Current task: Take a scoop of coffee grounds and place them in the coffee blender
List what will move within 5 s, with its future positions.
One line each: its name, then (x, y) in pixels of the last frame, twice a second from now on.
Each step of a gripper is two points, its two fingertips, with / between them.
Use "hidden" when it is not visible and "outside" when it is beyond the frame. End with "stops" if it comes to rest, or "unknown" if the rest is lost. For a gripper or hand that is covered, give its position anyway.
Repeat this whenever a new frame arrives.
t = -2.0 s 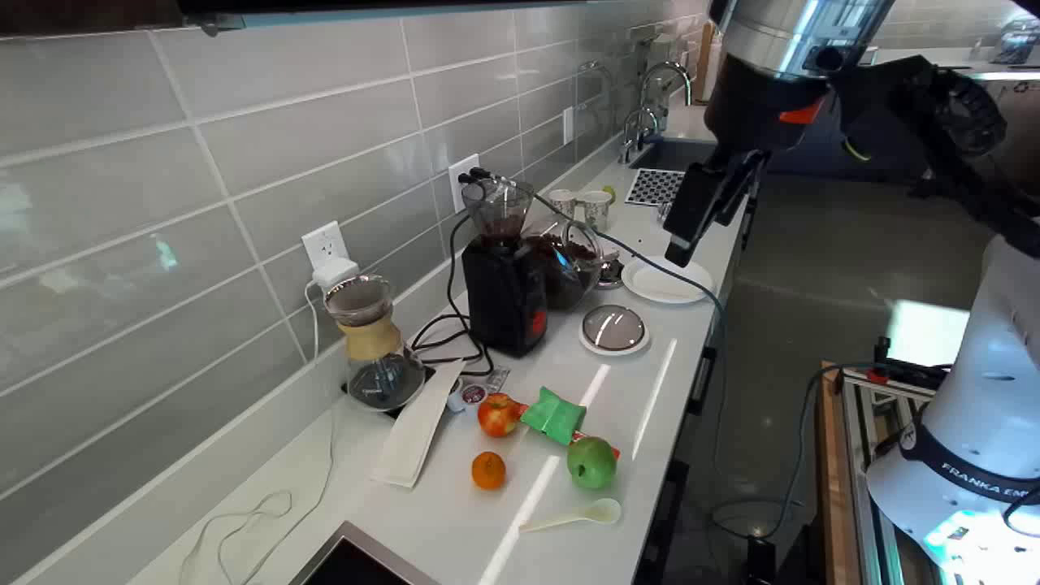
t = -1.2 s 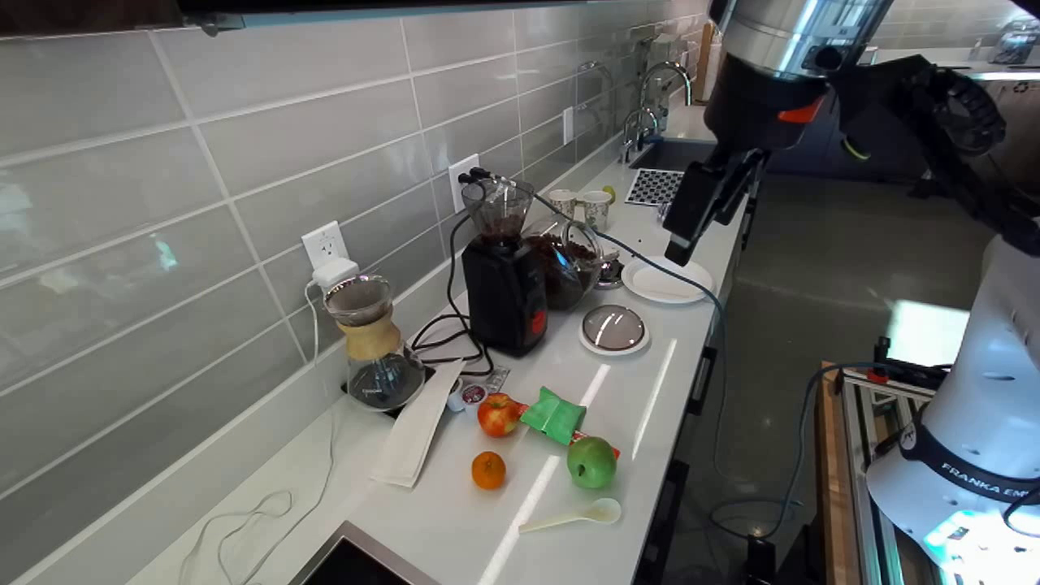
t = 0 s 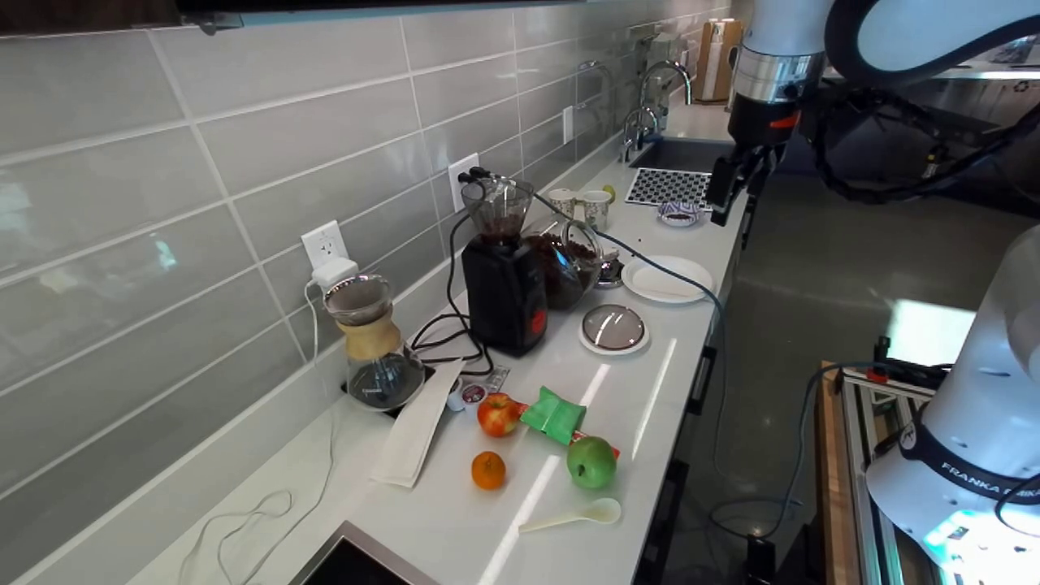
gripper: (752, 195)/(719, 222) (753, 193)/(720, 220) (739, 149)/(715, 182) (678, 163)/(670, 202) (665, 175)/(661, 214) (660, 181)/(659, 221) (637, 206)/(638, 247) (632, 215)/(625, 254) (619, 229)/(614, 266) (605, 238)/(602, 267) (601, 243)/(600, 271)

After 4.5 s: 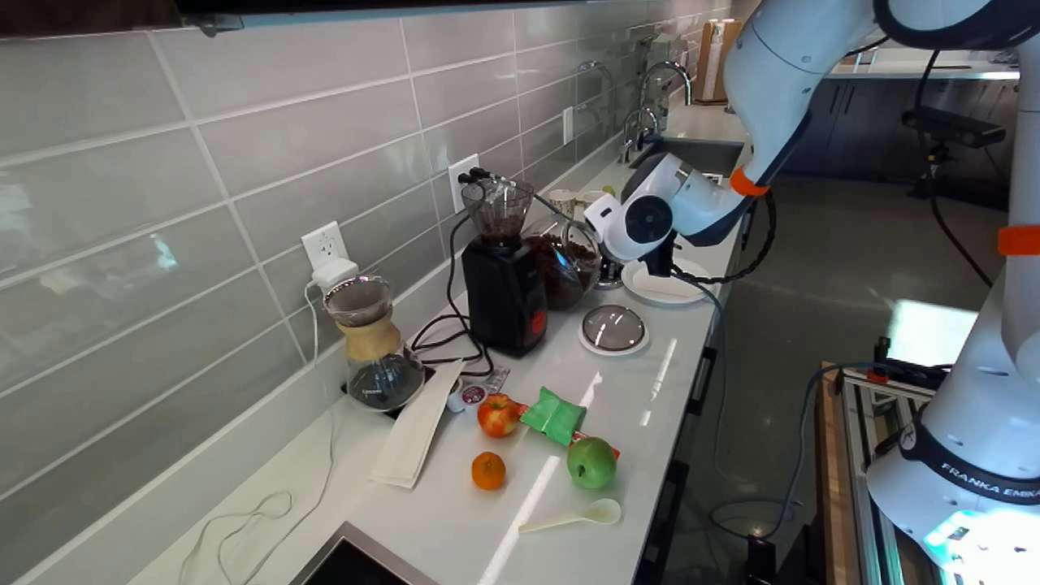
gripper: (604, 239)/(602, 268) (601, 243)/(600, 272) (598, 247)/(598, 275) (599, 248)/(600, 277) (601, 248)/(601, 269) (604, 257)/(604, 262) (603, 255)/(603, 258) (597, 250)/(597, 252) (596, 253)/(596, 254) stops

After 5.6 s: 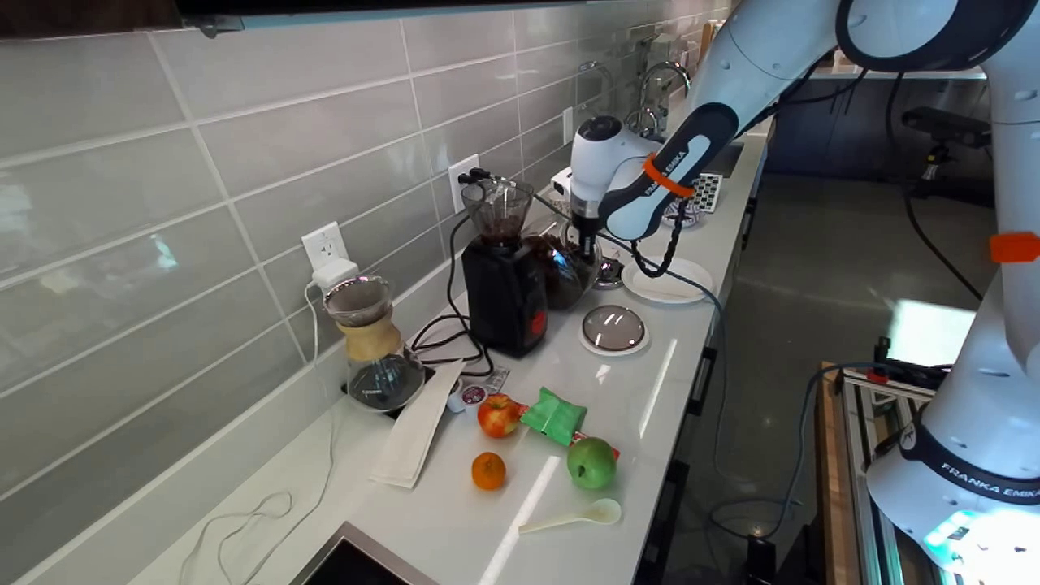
gripper: (584, 254)/(584, 255) (580, 251)/(580, 253) (581, 258)/(581, 260) (584, 261)/(584, 262) (583, 262)/(583, 264) (585, 261)/(585, 263) (586, 258)/(586, 259) (586, 257)/(586, 258) (581, 255)/(581, 257) (584, 257)/(584, 259) (605, 255)/(605, 256)

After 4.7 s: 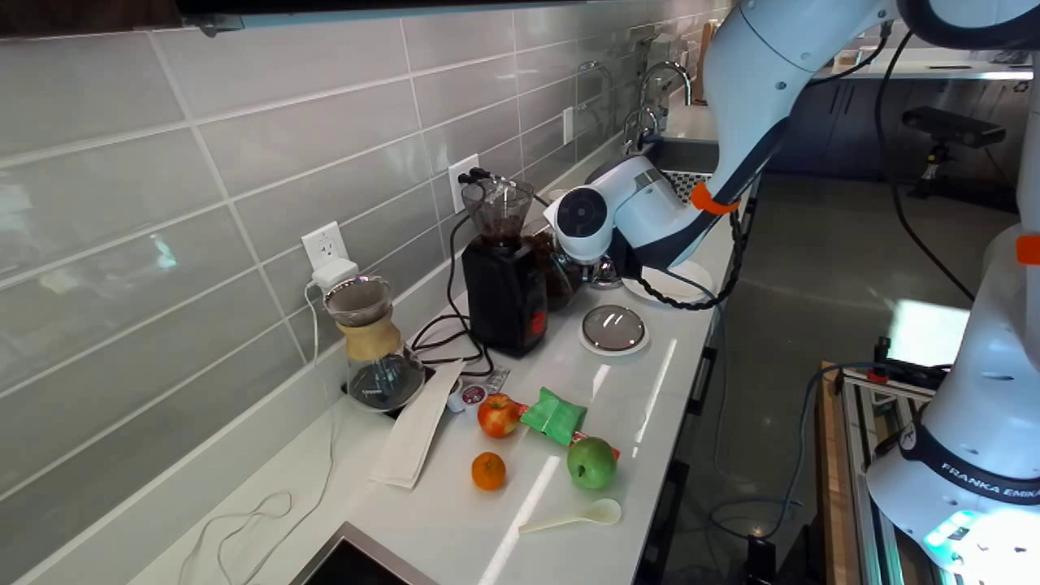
metal coffee scoop: (565, 268) (585, 264) (614, 256) (621, 242) (619, 213) (614, 194) (601, 176) (578, 167) (574, 169) (559, 168) (542, 167)
gripper: (588, 257)/(588, 258) (617, 252)/(617, 253) (647, 244)/(647, 246) (648, 230)/(648, 232) (640, 202)/(640, 204) (634, 181)/(634, 183) (615, 162)/(616, 164) (594, 160)/(594, 162) (592, 161)/(592, 163) (571, 162)/(571, 164) (553, 162)/(553, 164)

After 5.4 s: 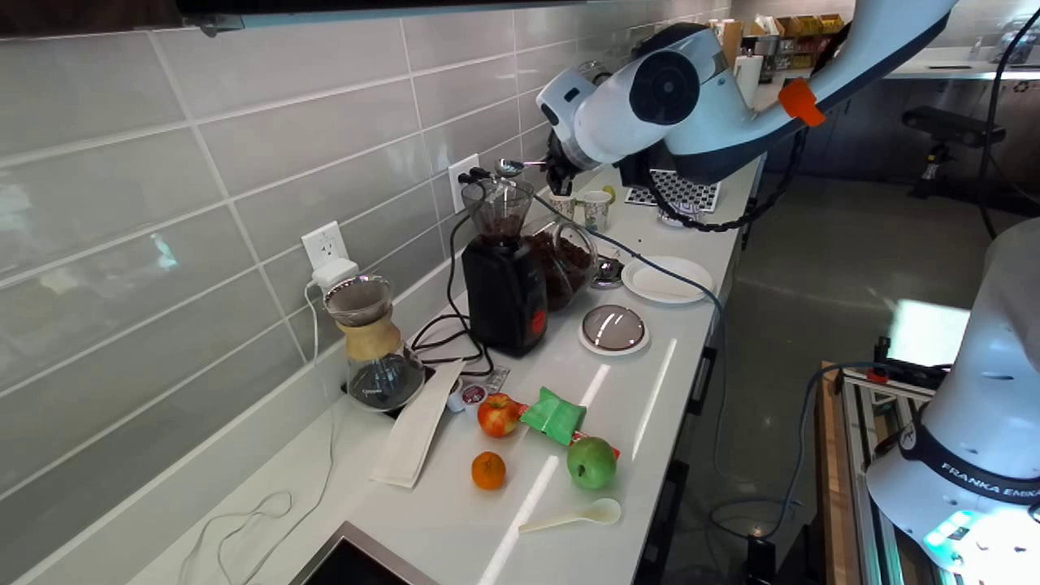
metal coffee scoop: (528, 166) (524, 168) (519, 171) (512, 175) (502, 174) (500, 167) (503, 163) (509, 159) stops
gripper: (544, 165)/(544, 167) (539, 173)/(538, 175) (532, 179)/(532, 180) (526, 183)/(526, 184) (518, 186)/(518, 187) (518, 178)/(517, 180) (522, 179)/(521, 181) stops

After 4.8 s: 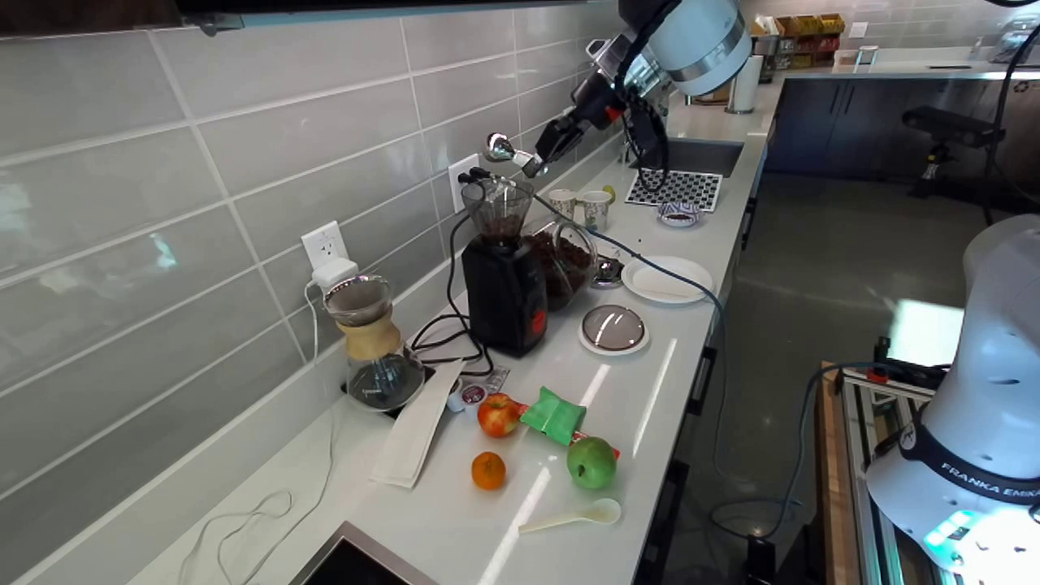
metal coffee scoop: (512, 156) (513, 158) (523, 175) (542, 210) (578, 238) (629, 262) (661, 239) (658, 225) (636, 225) (621, 232) (610, 239)
gripper: (528, 175)/(527, 175) (529, 176)/(528, 176) (532, 187)/(532, 187) (555, 218)/(555, 219) (597, 249)/(597, 250) (650, 253)/(651, 254) (691, 226)/(692, 227) (687, 207)/(688, 209) (649, 214)/(649, 216) (637, 224)/(637, 226) (625, 233)/(625, 235)

